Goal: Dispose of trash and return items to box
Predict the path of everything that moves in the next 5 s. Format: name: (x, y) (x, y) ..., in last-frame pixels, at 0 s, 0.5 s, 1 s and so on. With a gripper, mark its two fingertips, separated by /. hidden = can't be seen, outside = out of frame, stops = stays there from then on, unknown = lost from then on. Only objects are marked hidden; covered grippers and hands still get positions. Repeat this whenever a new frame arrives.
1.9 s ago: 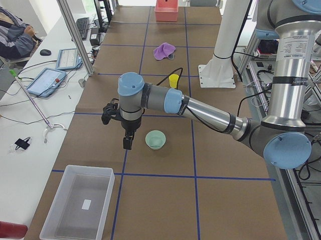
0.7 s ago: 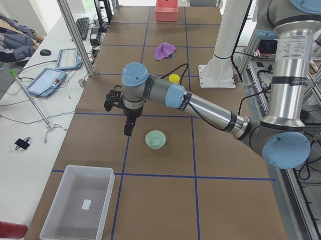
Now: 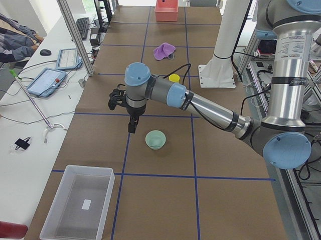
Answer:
purple cloth: (165, 51) (165, 51) (165, 51) (165, 51) (165, 51) (164, 49) (163, 41) (162, 29) (162, 15) (163, 3) (164, 6)
robot's left gripper: (133, 132)/(137, 116) (139, 135)/(143, 119) (139, 126)/(144, 110) (139, 120)/(145, 104) (139, 119)/(145, 103) (140, 117)/(146, 102) (141, 117)/(146, 101) (140, 117)/(146, 102) (141, 119)/(146, 104) (144, 106)/(147, 91) (164, 93)/(165, 81)
robot's right gripper: (163, 3)/outside (162, 13)/(160, 10) (163, 26)/(162, 22) (165, 40)/(163, 36) (165, 48)/(164, 44) (165, 49)/(164, 47) (163, 40)/(163, 40) (164, 17)/(164, 17) outside outside outside

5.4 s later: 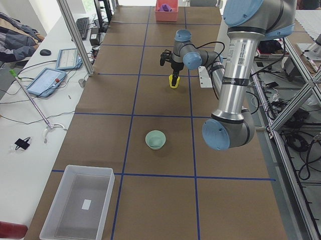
yellow cup: (174, 81) (174, 81) (174, 81) (174, 81) (175, 81) (169, 84) (158, 88) (133, 115) (100, 156) (98, 186) (95, 208)
robot's left gripper: (173, 86)/(175, 77) (174, 81)/(177, 72) (170, 84)/(173, 76) (169, 86)/(172, 79) (172, 85)/(174, 81) (174, 79)/(174, 79) (160, 81)/(160, 80) (131, 115)/(131, 114) (95, 160)/(95, 160) (88, 200)/(88, 200) (91, 213)/(92, 212)

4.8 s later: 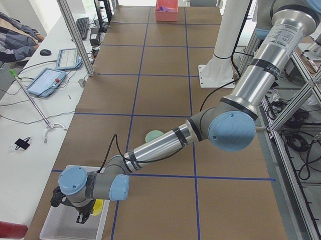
yellow cup: (97, 206) (91, 211) (86, 216) (81, 220) (81, 223) stops
pale green bowl: (155, 140) (155, 140) (155, 140) (155, 140) hidden hidden hidden (155, 139) (155, 138) (150, 139) (120, 152)
robot's left gripper: (91, 212)/(91, 211) (91, 210)/(92, 209) (93, 209)/(93, 206) (93, 208)/(95, 199) (88, 195)/(89, 186) (112, 156)/(113, 148) (144, 148)/(146, 140) (149, 150)/(152, 143) (151, 148)/(151, 146) (150, 143)/(150, 143) (117, 149)/(117, 149)

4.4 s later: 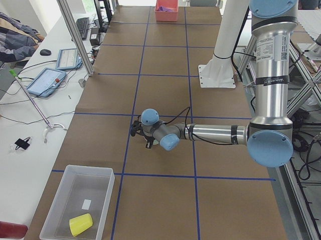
pale green bowl: (154, 137) (125, 150) (97, 163) (88, 179) (89, 191) (91, 200) stops
robot's left gripper: (151, 144)/(151, 143) (124, 146)/(124, 146) (91, 174)/(91, 174) (85, 187)/(85, 187) (84, 194)/(84, 194) (85, 194)/(86, 186) (82, 173)/(83, 154) (113, 135)/(115, 119) (146, 116)/(148, 102) (149, 114)/(151, 101) (145, 121)/(148, 108)
robot's right gripper: outside outside outside outside outside outside outside outside outside outside (162, 2)/outside

